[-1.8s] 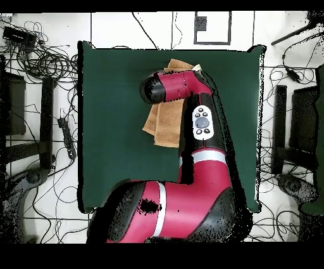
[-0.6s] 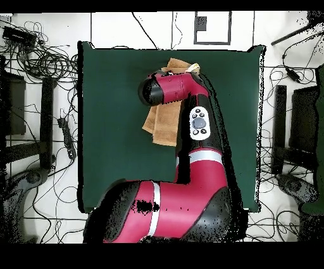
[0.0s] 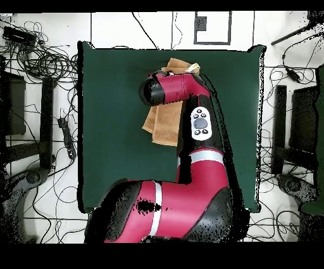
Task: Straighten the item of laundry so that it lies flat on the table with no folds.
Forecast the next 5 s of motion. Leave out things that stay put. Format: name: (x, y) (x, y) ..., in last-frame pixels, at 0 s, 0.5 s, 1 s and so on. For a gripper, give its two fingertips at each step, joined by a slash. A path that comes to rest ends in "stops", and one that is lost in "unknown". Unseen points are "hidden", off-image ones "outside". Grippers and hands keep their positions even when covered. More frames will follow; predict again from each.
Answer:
tan towel: (172, 102) (173, 102) (180, 103) stops
gripper: (168, 73)/(168, 73) (170, 73)/(170, 73) (184, 73)/(184, 73) (192, 73)/(192, 73) (191, 73)/(191, 73) (190, 74)/(190, 74) (187, 74)/(187, 74) (182, 75)/(192, 74) stops

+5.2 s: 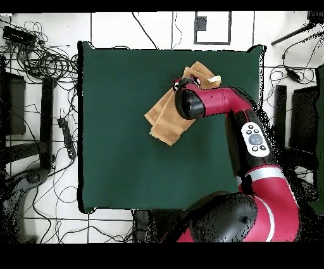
gripper: (183, 77)/(192, 76) (182, 78)/(192, 77) (182, 78)/(191, 77) (181, 79)/(191, 78) (181, 79)/(191, 78) (181, 79)/(191, 78) (181, 79)/(191, 78) (181, 79)/(191, 77) (186, 78)/(186, 78) (187, 78)/(187, 78) (191, 82)/(191, 82)

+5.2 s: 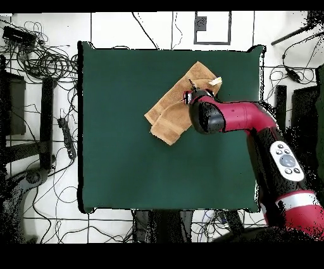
tan towel: (183, 103) (184, 104) (185, 106) (186, 109) (187, 110) (191, 113) (197, 115) stops
gripper: (199, 89)/(199, 89) (212, 103)/(212, 103) (217, 107)/(217, 107) (218, 108)/(218, 108) (218, 111)/(218, 111) (231, 118)/(231, 118) (242, 124)/(242, 124) (241, 125)/(241, 125) (239, 123)/(239, 123) (238, 119)/(238, 119) (237, 117)/(237, 117)

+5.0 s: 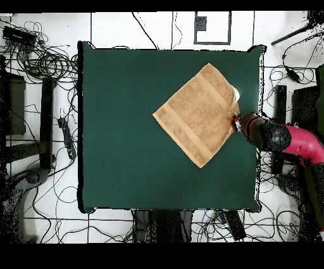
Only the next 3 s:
tan towel: (198, 114) (198, 114) (197, 113) (197, 113) (199, 114) (203, 115) (205, 115)
gripper: (237, 117)/(237, 117) (236, 115)/(237, 115) (232, 113)/(240, 109) (229, 113)/(238, 109) (231, 107)/(240, 101) (216, 95)/(224, 88) (211, 92)/(219, 85)

